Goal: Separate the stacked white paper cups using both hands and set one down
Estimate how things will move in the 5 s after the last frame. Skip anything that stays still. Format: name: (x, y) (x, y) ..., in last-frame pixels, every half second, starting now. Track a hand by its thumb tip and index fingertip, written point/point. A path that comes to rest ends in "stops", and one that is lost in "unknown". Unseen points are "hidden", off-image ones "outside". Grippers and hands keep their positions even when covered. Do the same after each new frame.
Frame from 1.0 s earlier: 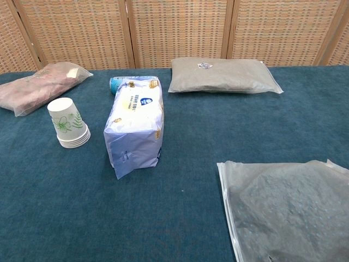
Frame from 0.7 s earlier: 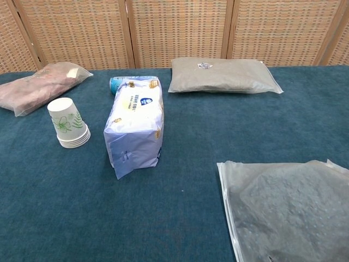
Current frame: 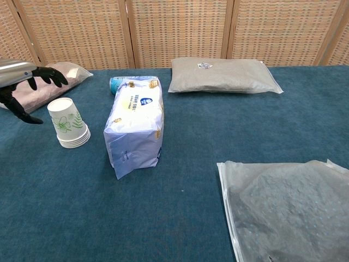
white paper cup with green leaf print: (67, 121) (67, 121) (65, 118) (86, 85) (136, 39) (194, 37) (217, 41) (229, 39) (233, 43) (234, 42) (231, 41)
stack of white paper cups with blue print: (69, 126) (69, 126) (68, 123) (92, 89) (145, 42) (203, 39) (226, 41) (238, 39) (242, 43) (242, 42) (249, 43)
left robot hand: (43, 122)/(67, 84) (57, 123)/(74, 96) (57, 122)/(70, 98) (76, 89)/(83, 66) (125, 40)/(121, 22) (183, 36)/(178, 26) (207, 39)/(201, 33) (220, 38)/(214, 33) (224, 42)/(218, 37) (225, 44)/(218, 39) (222, 44)/(215, 39)
right robot hand: outside outside outside outside outside outside (300, 37)/(281, 19) (281, 35)/(265, 18) (266, 34)/(260, 23) (263, 32)/(262, 28) (268, 31)/(266, 28)

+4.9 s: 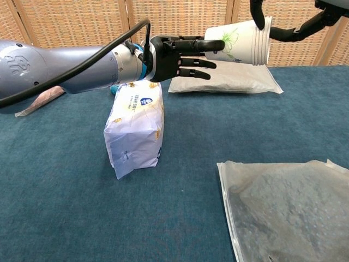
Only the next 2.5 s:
white paper cup with green leaf print: (234, 42) (221, 39) (189, 30) (119, 39) (61, 87) (46, 125)
stack of white paper cups with blue print: (242, 42) (276, 44) (307, 53) (327, 77) (334, 100) (311, 112)
left robot hand: (225, 45)/(218, 40) (210, 41)/(204, 37) (178, 32)/(172, 25) (107, 41)/(108, 24) (47, 88)/(58, 65) (29, 109)/(47, 75)
right robot hand: (262, 32)/(261, 29) (290, 28)/(285, 26) (319, 33)/(312, 31) (339, 59)/(332, 59) (338, 88)/(332, 90) (338, 91)/(293, 83)

